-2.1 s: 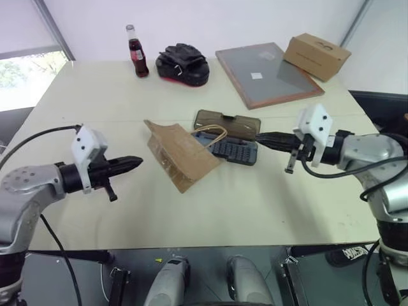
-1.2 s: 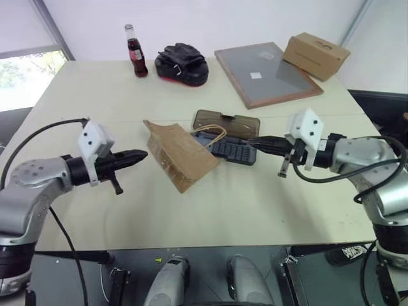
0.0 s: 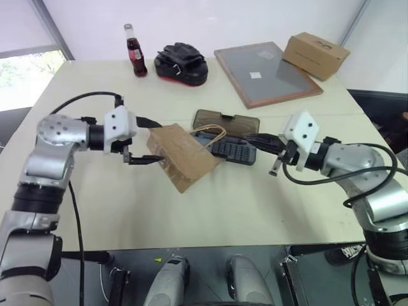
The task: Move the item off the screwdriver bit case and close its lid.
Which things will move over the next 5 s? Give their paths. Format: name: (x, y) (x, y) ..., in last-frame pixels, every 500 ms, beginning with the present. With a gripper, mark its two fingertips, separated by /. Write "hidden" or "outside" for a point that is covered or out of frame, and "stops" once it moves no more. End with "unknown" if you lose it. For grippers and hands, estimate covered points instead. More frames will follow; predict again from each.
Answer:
brown paper bag: (182, 155) (182, 155) (182, 155) (141, 157) (90, 161) (40, 164) (39, 168) (36, 170) (34, 173) stops
left gripper: (163, 126)/(164, 158) (170, 135)/(165, 161) (176, 151)/(168, 159) (140, 155)/(138, 158) (96, 155)/(96, 158) (52, 155)/(54, 157) (83, 149)/(93, 160) (123, 145)/(138, 161) (164, 142)/(182, 161) stops
right gripper: (244, 136)/(244, 138) (242, 136)/(242, 138) (242, 135)/(242, 137) (238, 137)/(238, 139) (232, 139)/(232, 141) (226, 142)/(226, 143) (231, 136)/(228, 141) (238, 128)/(232, 137) (245, 121)/(235, 134) (240, 120)/(230, 130) (243, 123)/(239, 129)

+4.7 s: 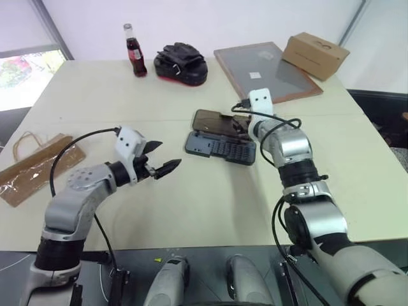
screwdriver bit case with translucent lid: (223, 138) (217, 137) (222, 144) (211, 158) (204, 167) stops
left gripper: (163, 142)/(182, 160) (163, 144)/(182, 162) (162, 140)/(181, 158) (160, 137)/(180, 155) (159, 136)/(179, 154) (160, 137)/(179, 154) (168, 147)/(178, 158) (179, 168)/(179, 173) (182, 186)/(182, 188) (180, 185)/(180, 187) (176, 185)/(176, 187)
right gripper: (239, 115)/(232, 123) (245, 128)/(244, 133) (242, 129)/(240, 132) (232, 135)/(231, 137) (227, 142)/(226, 144) (229, 143)/(225, 149) (238, 118)/(227, 134) (245, 99)/(227, 123) (227, 122)/(215, 145) (215, 132)/(205, 151) (214, 138)/(208, 148)

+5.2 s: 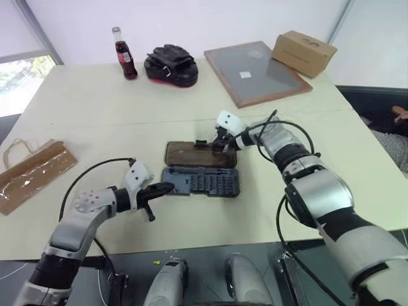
screwdriver bit case with translucent lid: (201, 169) (195, 168) (196, 167) (197, 167) (197, 167) (193, 163) (190, 162) stops
left gripper: (175, 185)/(175, 187) (173, 184)/(173, 185) (174, 174)/(174, 176) (174, 168)/(174, 170) (174, 171)/(174, 173) (172, 172)/(172, 174) (170, 173)/(170, 175) (168, 170)/(168, 172) (161, 162)/(162, 163) (155, 151)/(156, 153) (152, 143)/(153, 145)
right gripper: (214, 142)/(210, 147) (212, 144)/(211, 147) (192, 142)/(190, 144) (205, 125)/(203, 131) (217, 128)/(210, 149) (217, 138)/(213, 148) (216, 144)/(215, 148) (217, 150)/(217, 154) (219, 147)/(218, 154) (228, 136)/(218, 145) (236, 115)/(219, 132)

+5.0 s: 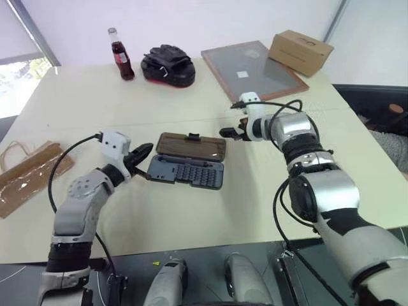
screwdriver bit case with translucent lid: (188, 161) (190, 162) (191, 162) (191, 163) (191, 163) (193, 168) (203, 182) (203, 180) (210, 172) (214, 168) (210, 168)
right gripper: (236, 115)/(219, 132) (231, 124)/(220, 140) (227, 134)/(220, 148) (222, 141)/(218, 152) (218, 148)/(215, 154) (215, 152)/(214, 155) (216, 150)/(215, 153) (222, 150)/(221, 153) (233, 149)/(231, 151) (237, 148)/(236, 150) (233, 147)/(231, 149)

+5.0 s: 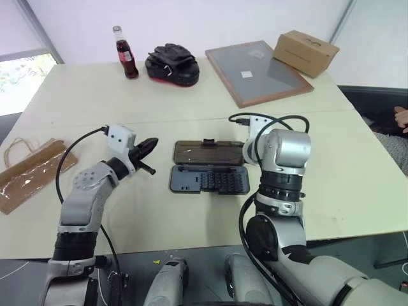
screwdriver bit case with translucent lid: (210, 168) (210, 168) (210, 168) (210, 168) (210, 168) (210, 166) (202, 161) (200, 163) (197, 166) (195, 168) (194, 168)
left gripper: (157, 138)/(158, 140) (162, 140)/(163, 142) (193, 165)/(193, 167) (191, 168)/(191, 170) (189, 172)/(189, 174) (188, 172)/(188, 174) (187, 173)/(187, 175) (184, 165)/(184, 167) (159, 137)/(160, 139) (142, 117)/(143, 118) (164, 136)/(165, 138)
right gripper: (233, 147)/(231, 149) (233, 142)/(228, 151) (232, 91)/(213, 115) (227, 121)/(215, 143) (222, 133)/(215, 152) (223, 139)/(217, 149) (226, 141)/(224, 144) (224, 143)/(222, 146) (211, 138)/(207, 144) (201, 136)/(195, 142) (212, 134)/(209, 139)

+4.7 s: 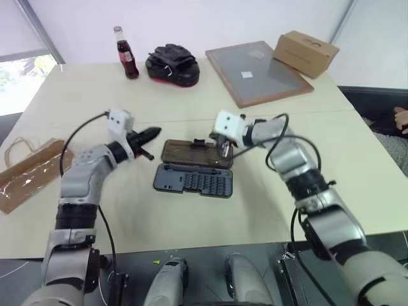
screwdriver bit case with translucent lid: (195, 168) (194, 168) (192, 168) (188, 164) (181, 167) (180, 174) (180, 176) (178, 177) (180, 178) (182, 180) (185, 183)
left gripper: (161, 128)/(161, 130) (166, 141)/(167, 143) (172, 154)/(172, 156) (175, 162)/(175, 164) (167, 146)/(167, 148) (149, 127)/(150, 128) (140, 133)/(140, 135) (147, 150)/(146, 152) (155, 156)/(153, 158) (159, 157)/(158, 159) (161, 160)/(161, 162)
right gripper: (212, 131)/(209, 136) (213, 136)/(210, 141) (213, 140)/(210, 145) (214, 142)/(211, 146) (210, 145)/(208, 148) (205, 146)/(203, 149) (199, 144)/(198, 146) (196, 143)/(195, 145) (198, 140)/(197, 148) (206, 130)/(205, 150) (234, 115)/(228, 144)

